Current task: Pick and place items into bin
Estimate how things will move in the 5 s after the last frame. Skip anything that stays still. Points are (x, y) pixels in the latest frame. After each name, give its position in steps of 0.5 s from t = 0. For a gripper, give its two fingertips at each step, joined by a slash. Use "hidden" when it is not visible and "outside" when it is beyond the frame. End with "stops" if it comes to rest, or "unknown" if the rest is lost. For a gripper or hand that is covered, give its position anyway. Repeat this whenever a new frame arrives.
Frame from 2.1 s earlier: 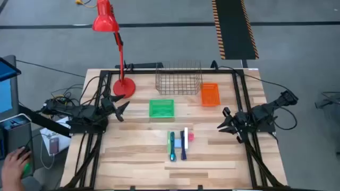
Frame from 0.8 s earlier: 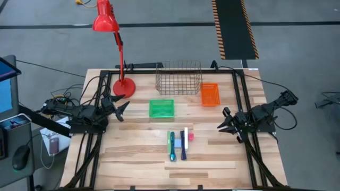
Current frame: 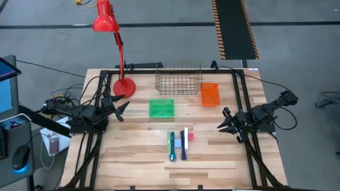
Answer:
robot's right gripper: (218, 131)/(217, 129) (218, 131)/(217, 129) (218, 131)/(217, 129) (218, 130)/(217, 128) (219, 128)/(218, 126) (222, 115)/(222, 112) (239, 95)/(239, 93) (229, 93)/(230, 90) (212, 92)/(213, 90) (198, 107)/(201, 102) (193, 120)/(197, 117)

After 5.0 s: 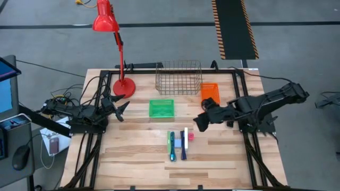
robot's right gripper: (193, 120)/(197, 117) (191, 128)/(196, 125) (189, 134)/(194, 132) (188, 133)/(192, 131) (184, 132)/(188, 129) (184, 132)/(188, 129) (184, 131)/(189, 128) (183, 132)/(187, 129) (172, 131)/(176, 129) (171, 123)/(175, 120) (175, 123)/(180, 122)

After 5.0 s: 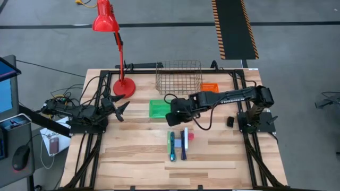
robot's right gripper: (175, 123)/(180, 122) (181, 131)/(187, 130) (182, 133)/(187, 132) stops

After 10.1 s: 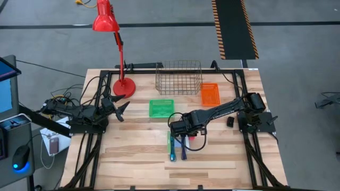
small white box: (186, 138) (186, 138) (186, 138) (186, 138) (186, 138) (186, 138) (186, 138) (186, 138) (186, 138) (186, 134) (185, 123)
robot's right gripper: (185, 134)/(187, 134) (185, 134)/(187, 134) (185, 134)/(187, 134) (185, 134)/(187, 134) (185, 134)/(187, 134) (185, 134)/(187, 134) (185, 134)/(187, 134) (185, 135)/(187, 135) (186, 134)/(187, 134) (185, 131)/(187, 131) (182, 116)/(184, 116)

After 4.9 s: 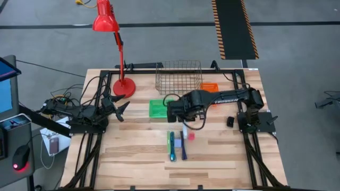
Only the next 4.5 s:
small white box: (185, 127) (184, 106) (186, 85) (186, 76) (185, 74) (184, 74) (185, 73) (182, 76) (179, 80) (177, 82)
robot's right gripper: (182, 120)/(184, 120) (182, 99)/(184, 99) (184, 79)/(186, 79) (186, 68)/(188, 69) (184, 67)/(186, 68) (184, 65)/(186, 66) (185, 64)/(188, 65) (187, 69)/(191, 68) (188, 85)/(192, 83) (187, 101)/(191, 98)

